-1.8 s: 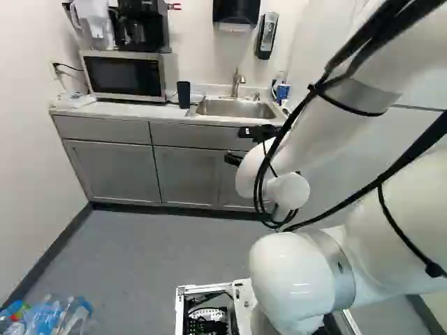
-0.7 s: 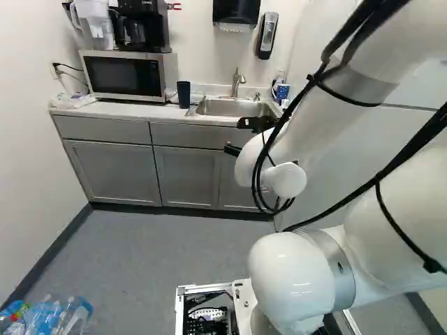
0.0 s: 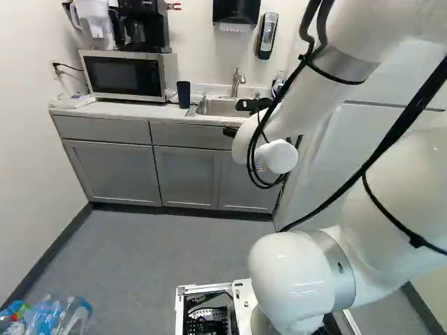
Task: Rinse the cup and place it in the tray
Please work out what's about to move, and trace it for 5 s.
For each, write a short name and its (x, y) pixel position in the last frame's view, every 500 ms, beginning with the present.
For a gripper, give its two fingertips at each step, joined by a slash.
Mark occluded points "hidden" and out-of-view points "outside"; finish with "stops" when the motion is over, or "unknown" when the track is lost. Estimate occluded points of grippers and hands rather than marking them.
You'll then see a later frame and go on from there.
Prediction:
black robot gripper: (227, 127)/(265, 129) (226, 118)/(264, 120) (223, 108)/(261, 111) (220, 99)/(258, 102) (217, 92)/(256, 94) (215, 86)/(254, 89) (213, 81)/(252, 83) (212, 76)/(251, 78) (212, 71)/(251, 73) (212, 67)/(251, 69) (212, 63)/(251, 65)

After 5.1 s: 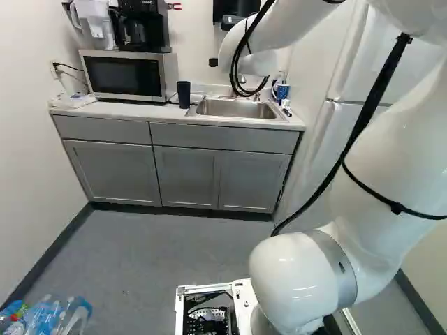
dark blue cup: (184, 94) (181, 95) (178, 96) (175, 96) (178, 97) (182, 99) (188, 100) (191, 102) (186, 105) stops

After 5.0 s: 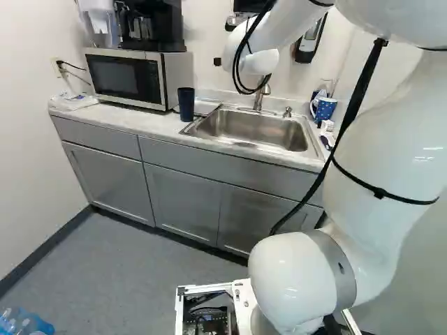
black robot gripper: (217, 62)/(254, 64) (223, 65)/(258, 67) (230, 71)/(263, 73) (235, 77)/(267, 80) (235, 77)/(265, 79) (235, 73)/(265, 75) (236, 71)/(266, 73) (236, 70)/(267, 73) (237, 71)/(269, 73) (240, 75)/(273, 77) (243, 80)/(278, 83)

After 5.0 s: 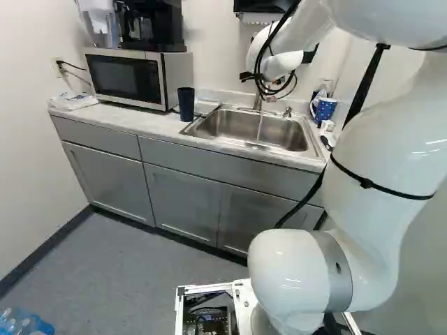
black robot gripper: (243, 80)/(278, 83) (244, 92)/(280, 95) (245, 104)/(281, 107) (241, 108)/(277, 111) (233, 107)/(268, 111) (223, 107)/(258, 110) (212, 108)/(245, 110) (200, 108)/(233, 110) (188, 106)/(221, 108) (179, 106)/(211, 108) (175, 108)/(207, 110)

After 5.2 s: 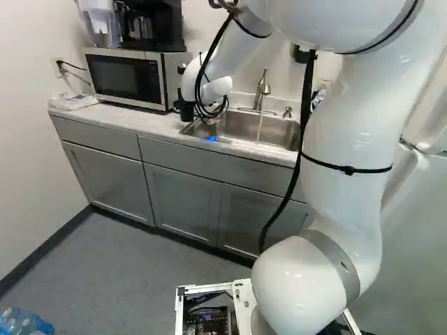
dark blue cup: (186, 105) (186, 105) (186, 105) (186, 105) (186, 105) (186, 105) (186, 104) (188, 102) (195, 97) (207, 91) (222, 86)
black robot gripper: (175, 109)/(206, 111) (173, 110)/(205, 112) (173, 110)/(205, 112) (173, 109)/(205, 111) (173, 109)/(205, 111) (174, 108)/(204, 111) (177, 107)/(199, 109) (180, 104)/(197, 106) (187, 99)/(204, 101) (199, 93)/(217, 95) (213, 88)/(231, 90)

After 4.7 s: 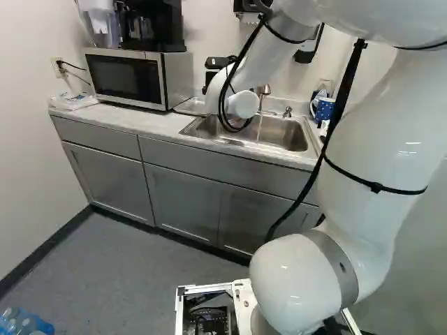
dark blue cup: (213, 89) (228, 84) hidden hidden hidden hidden hidden hidden hidden hidden hidden
black robot gripper: (204, 91)/(222, 93) (219, 86)/(237, 88) (229, 92)/(247, 94) (234, 99)/(252, 101) (238, 106)/(257, 108) (246, 113)/(264, 115) (251, 116)/(269, 118) stops

